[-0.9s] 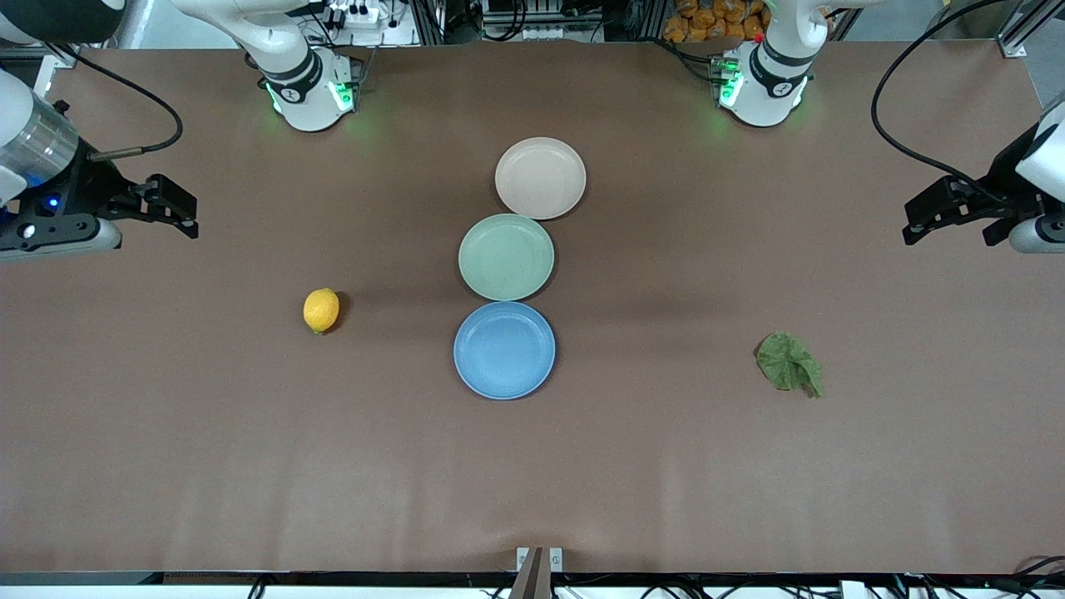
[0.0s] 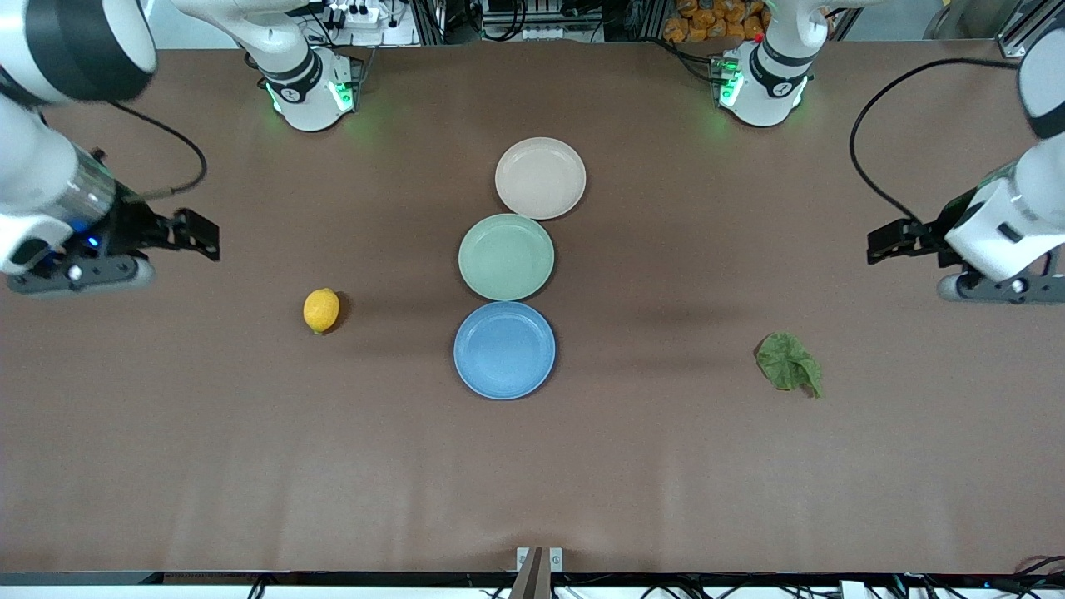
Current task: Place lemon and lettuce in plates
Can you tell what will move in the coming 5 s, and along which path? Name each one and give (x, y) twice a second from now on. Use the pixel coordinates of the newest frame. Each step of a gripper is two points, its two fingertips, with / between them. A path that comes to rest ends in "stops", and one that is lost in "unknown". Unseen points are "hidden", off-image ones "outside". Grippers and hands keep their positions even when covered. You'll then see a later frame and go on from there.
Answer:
yellow lemon: (321, 310) (321, 310) (321, 310) (321, 310) (320, 307) (316, 311) (341, 329) (397, 351) (463, 361) (488, 364) (501, 369)
green lettuce leaf: (789, 364) (789, 364) (789, 364) (789, 364) (790, 364) (793, 369) (772, 349) (723, 298) (649, 258) hidden hidden
robot's left gripper: (871, 259)/(936, 261) (830, 293)/(886, 295) (797, 325)/(847, 329) (783, 347)/(830, 356) (777, 360)/(814, 367) (792, 369)/(797, 370) (797, 354)/(799, 355) (726, 290)/(728, 290) (638, 237)/(640, 237) (596, 188)/(598, 187) (551, 154)/(553, 154)
robot's right gripper: (151, 265)/(216, 256) (227, 310)/(275, 310) (270, 314)/(311, 319) (302, 311)/(340, 316) (310, 310)/(336, 312) (298, 312)/(325, 315) (319, 327)/(347, 329) (381, 355)/(410, 358) (453, 360)/(479, 367) (477, 364)/(502, 373) (478, 370)/(509, 384)

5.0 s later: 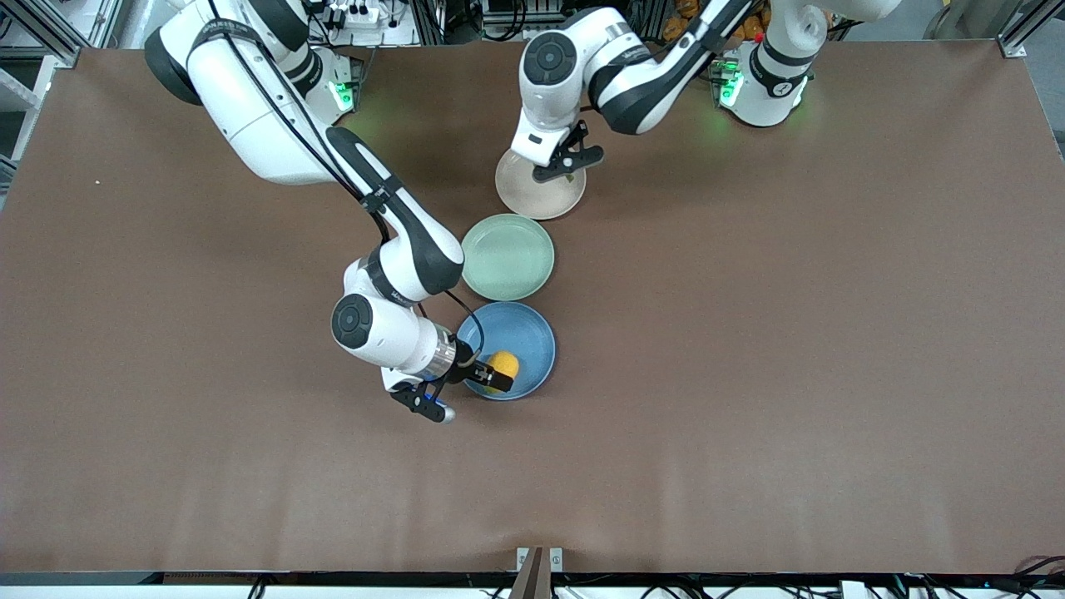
robot's left gripper: (551, 154)/(553, 153) (549, 158)/(551, 157) (515, 179)/(547, 167) (562, 205)/(613, 189) (678, 221)/(739, 212) (827, 233)/(896, 229) (916, 200)/(990, 195) (930, 199)/(1002, 192) (894, 194)/(967, 190) stops
robot's right gripper: (478, 370)/(509, 384) (467, 372)/(502, 388) (380, 362)/(422, 370) (285, 350)/(331, 350) (192, 320)/(243, 319) (120, 261)/(181, 260) (103, 262)/(172, 255) (100, 262)/(169, 254) (107, 255)/(177, 246) (117, 254)/(185, 243) (116, 252)/(184, 242)

